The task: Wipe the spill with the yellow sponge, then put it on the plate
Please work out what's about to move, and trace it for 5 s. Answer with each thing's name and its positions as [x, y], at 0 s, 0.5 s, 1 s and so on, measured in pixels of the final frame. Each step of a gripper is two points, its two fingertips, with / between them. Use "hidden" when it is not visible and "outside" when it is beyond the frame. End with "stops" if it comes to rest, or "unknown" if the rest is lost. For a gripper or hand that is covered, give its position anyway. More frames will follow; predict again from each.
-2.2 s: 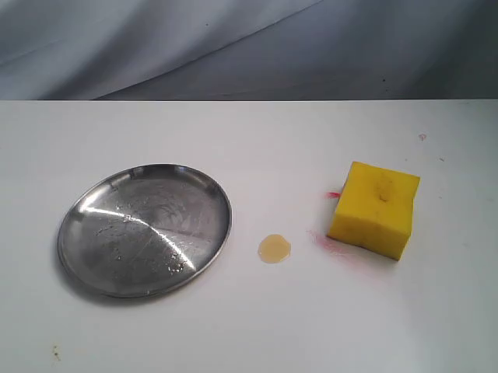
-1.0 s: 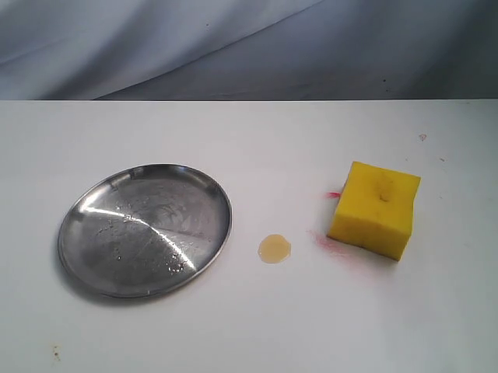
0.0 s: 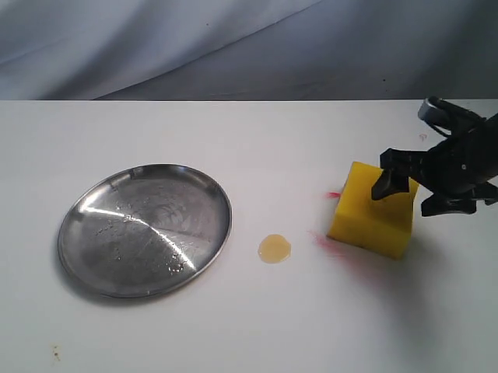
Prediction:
yellow sponge: [374, 210] [330, 217] [286, 225] [275, 250] [344, 227] [329, 246] [302, 241] [341, 226] [311, 239] [298, 253] [338, 261]
robot's right gripper: [370, 194]/[415, 209] [373, 204]/[382, 206] [284, 215]/[293, 215] [276, 246]/[283, 246] [365, 222]/[373, 221] [335, 248]/[341, 245] [276, 239]/[282, 236] [348, 218]/[354, 216] [314, 249]/[320, 246] [351, 209]/[357, 208] [414, 242]/[420, 241]

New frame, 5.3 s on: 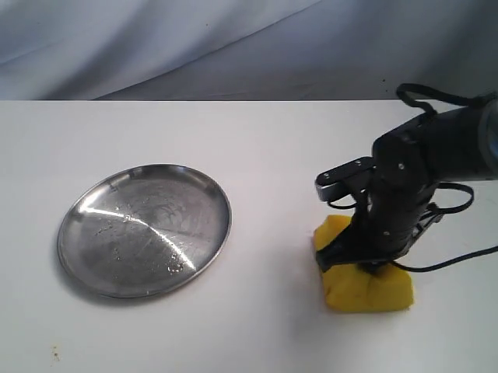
yellow sponge: [362, 266] [258, 232] [175, 164] [157, 207] [161, 224] stops
robot's right gripper: [362, 271]/[368, 269] [258, 263]/[265, 261] [178, 133]/[185, 133] [155, 201]/[163, 200] [142, 188]/[181, 183] [214, 145]/[215, 145] [319, 230]/[319, 230] [496, 205]/[496, 205] outside outside outside

